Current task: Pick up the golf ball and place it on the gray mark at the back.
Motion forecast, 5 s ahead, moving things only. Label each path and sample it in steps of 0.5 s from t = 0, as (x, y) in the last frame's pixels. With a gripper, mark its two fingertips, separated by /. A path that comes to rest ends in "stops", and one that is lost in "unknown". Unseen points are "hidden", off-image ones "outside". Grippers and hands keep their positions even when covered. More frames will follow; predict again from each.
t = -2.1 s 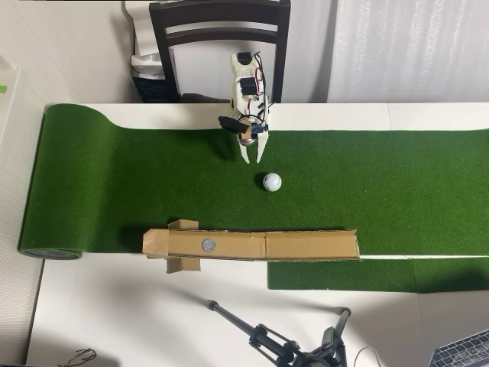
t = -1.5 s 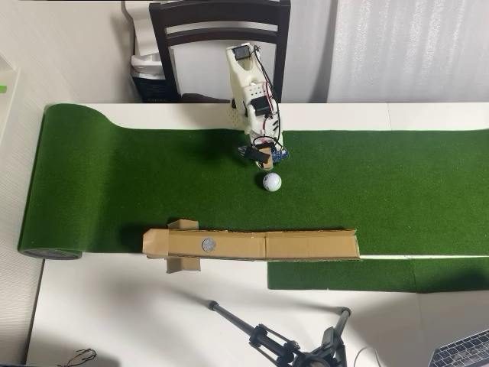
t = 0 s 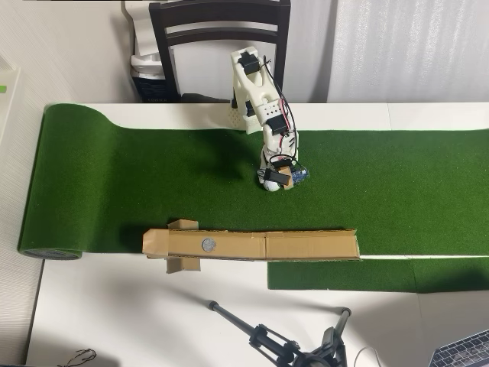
gripper: (284, 185)/(280, 169) (284, 185)/(280, 169) (281, 181)/(278, 165) (277, 175)/(275, 159) (271, 165)/(270, 150) (266, 162)/(265, 149) (268, 165)/(268, 159) (268, 164)/(268, 164) (266, 164)/(266, 159) (269, 168)/(268, 159) (277, 186)/(275, 170)

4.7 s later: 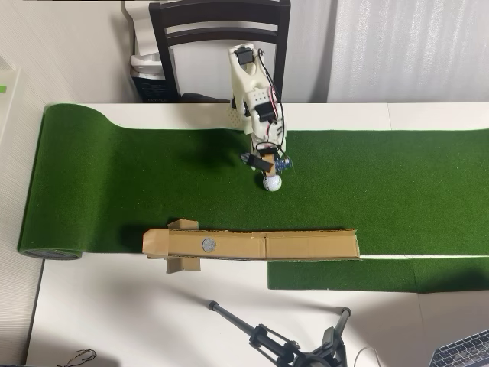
white golf ball: (272, 182) (272, 182) (272, 182) (272, 182) (272, 182) (272, 182) (272, 182) (273, 182) (277, 185) (271, 194) (256, 207)
gripper: (272, 176)/(271, 163) (280, 188)/(278, 171) (286, 189)/(283, 172) (287, 191)/(282, 170) (285, 192)/(281, 171) (286, 191)/(281, 169) (283, 189)/(278, 166) (282, 189)/(278, 172) (284, 188)/(280, 171) (285, 204)/(283, 186) (259, 210)/(262, 193)

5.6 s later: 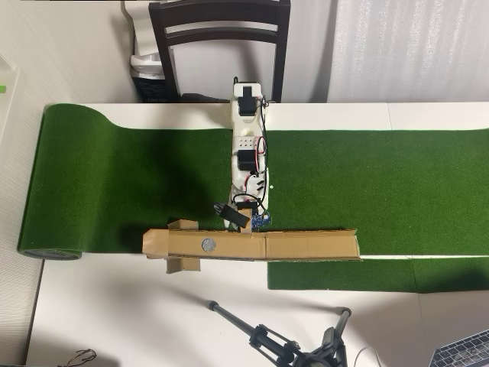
white golf ball: (238, 222) (222, 232) (212, 232) (224, 237) (235, 242) (246, 246) (374, 249) hidden hidden hidden hidden
gripper: (249, 233)/(251, 217) (234, 244)/(235, 228) (219, 243)/(221, 227) (219, 249)/(221, 232) (219, 249)/(221, 232) (219, 248)/(221, 227) (222, 249)/(223, 227) (231, 221)/(232, 197) (233, 181)/(234, 159) (243, 163)/(245, 146) (245, 165)/(248, 151)

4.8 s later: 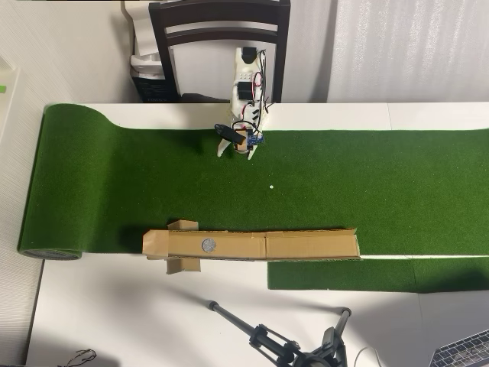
gripper: (245, 164)/(247, 150) (245, 167)/(248, 154) (246, 168)/(248, 155) (249, 168)/(250, 163) (249, 167)/(249, 167) (249, 167)/(249, 167) (245, 168)/(245, 168) stops

